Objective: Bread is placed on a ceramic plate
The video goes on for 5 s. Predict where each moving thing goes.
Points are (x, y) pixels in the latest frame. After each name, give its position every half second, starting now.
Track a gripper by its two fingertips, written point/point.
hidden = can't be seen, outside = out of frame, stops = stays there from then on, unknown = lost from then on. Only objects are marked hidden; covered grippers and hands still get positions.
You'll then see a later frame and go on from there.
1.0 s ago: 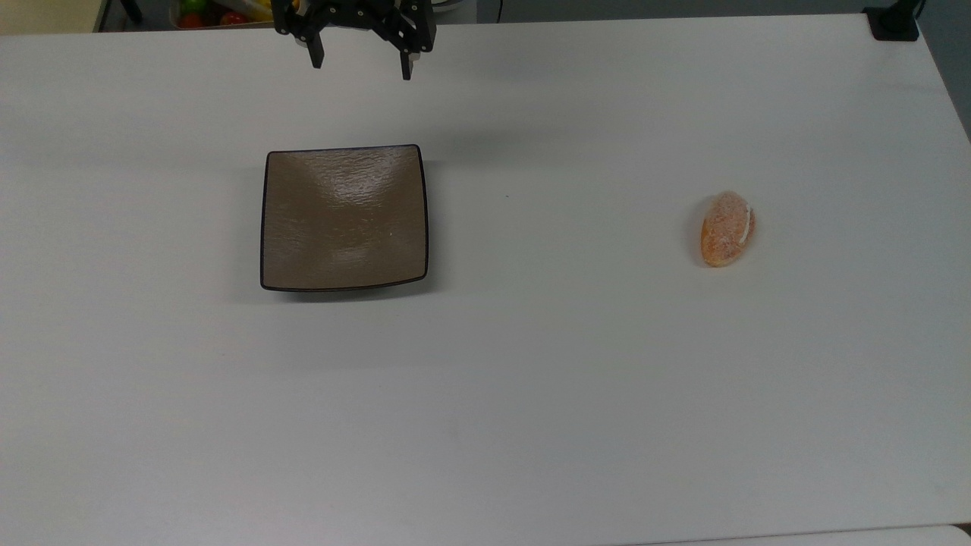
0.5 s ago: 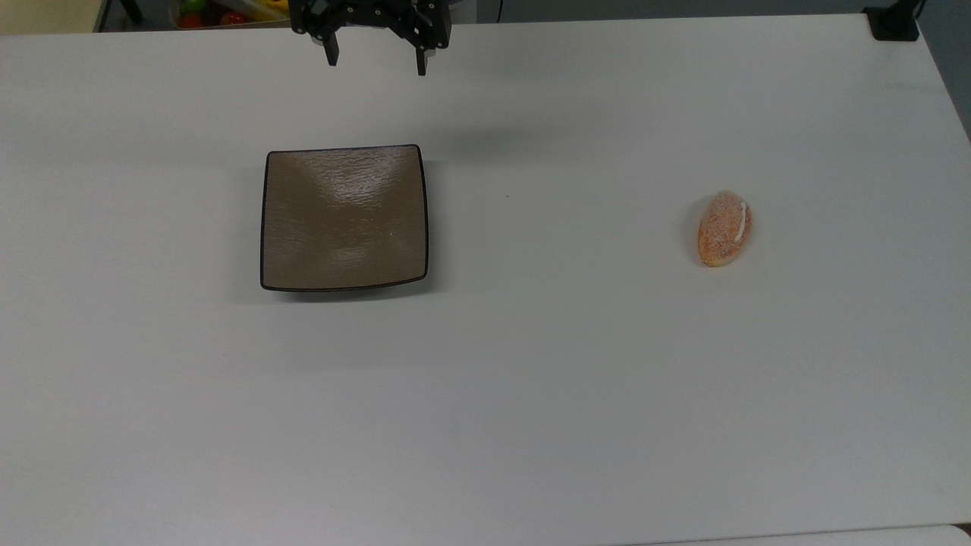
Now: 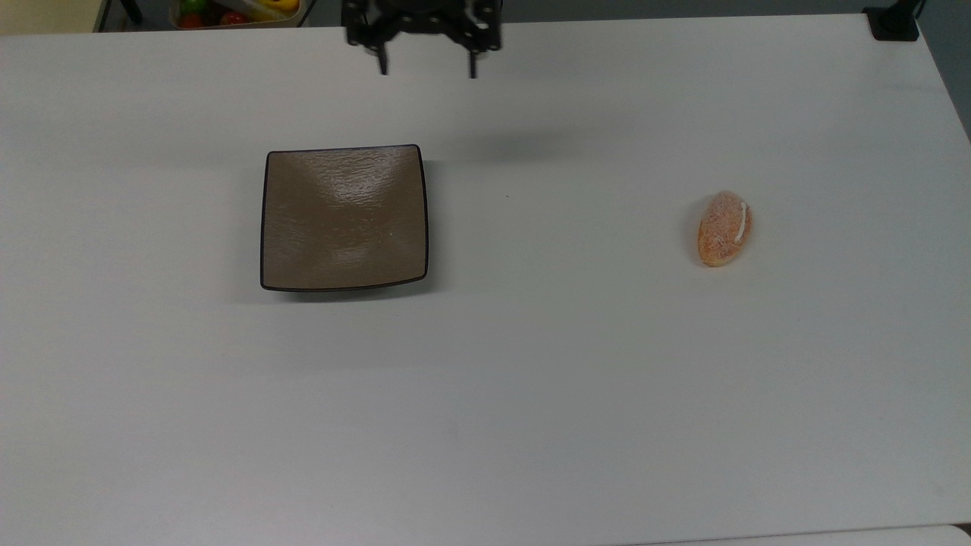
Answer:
small bread roll: (724, 229) (724, 229) (724, 229) (724, 229) (724, 229) (720, 229) (719, 230) (712, 207) (625, 196) (517, 199) (417, 201)
gripper: (386, 66)/(469, 72) (547, 100)/(627, 106) (643, 118)/(716, 123) (675, 157)/(742, 164) (683, 205)/(748, 215) (686, 221)/(744, 231) (699, 229)/(732, 234) (696, 211)/(730, 218) (613, 192)/(650, 202) (497, 196)/(533, 206) (380, 187)/(416, 196)

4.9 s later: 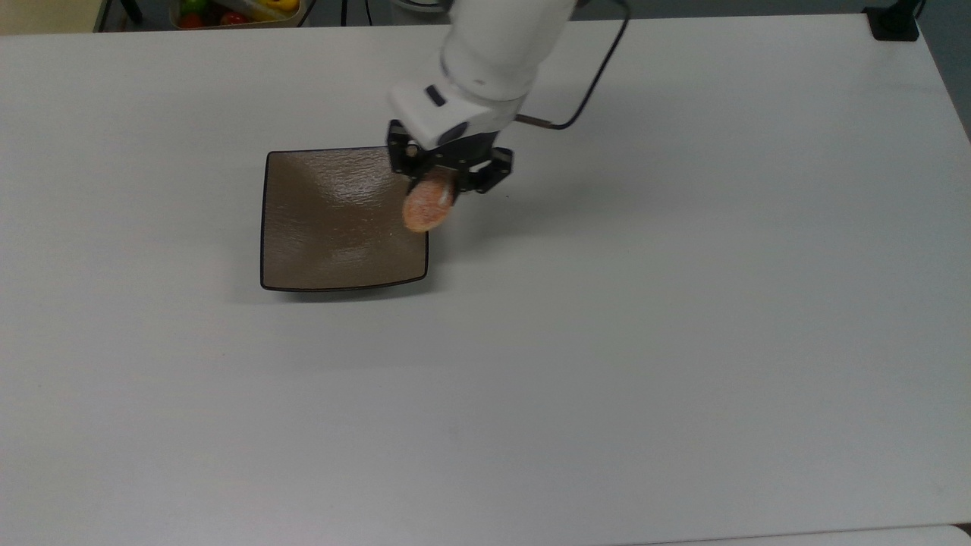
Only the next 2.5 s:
small bread roll: (432, 196) (377, 215) (364, 223) (357, 228) stops
gripper: (408, 188)/(445, 197) (352, 204)/(388, 213) (337, 214)/(397, 229) (329, 215)/(395, 232) (302, 170)/(376, 195) (330, 85)/(411, 108)

